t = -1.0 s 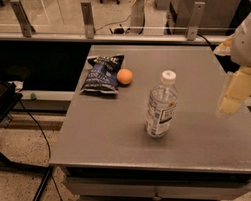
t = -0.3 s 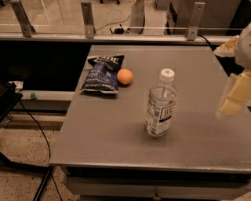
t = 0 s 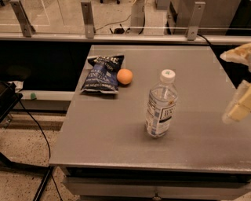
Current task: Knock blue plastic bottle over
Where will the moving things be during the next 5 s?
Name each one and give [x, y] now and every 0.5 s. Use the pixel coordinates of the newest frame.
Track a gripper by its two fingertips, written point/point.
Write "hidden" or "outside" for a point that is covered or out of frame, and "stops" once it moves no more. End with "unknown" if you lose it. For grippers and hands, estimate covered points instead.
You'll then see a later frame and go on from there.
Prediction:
clear plastic water bottle: [161, 106] [161, 106] [161, 106] [161, 106] [161, 106] [159, 107] [164, 91] [172, 69] [175, 50] [170, 65] [150, 77]
robot gripper: [225, 120]/[221, 57] [222, 127]/[216, 65] [207, 129]/[199, 70] [186, 131]/[179, 73] [170, 135]/[165, 78] [151, 122]/[148, 87] [151, 102]/[149, 78] [157, 81]/[155, 62] [156, 64]/[155, 49] [154, 80]/[154, 63] [138, 94]/[139, 77]

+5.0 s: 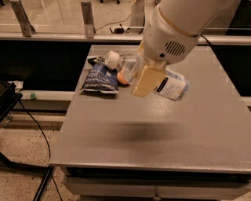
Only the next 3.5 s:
clear plastic water bottle: [150, 77] [142, 93] [139, 106] [143, 107] [147, 108] [147, 110] [146, 116] [147, 119]
robot gripper: [138, 94]/[139, 77] [131, 112]/[133, 93] [129, 124]/[131, 105] [134, 125]/[135, 106] [139, 125]/[139, 107] [140, 130]/[139, 105] [146, 132]/[143, 93] [151, 132]/[147, 85]

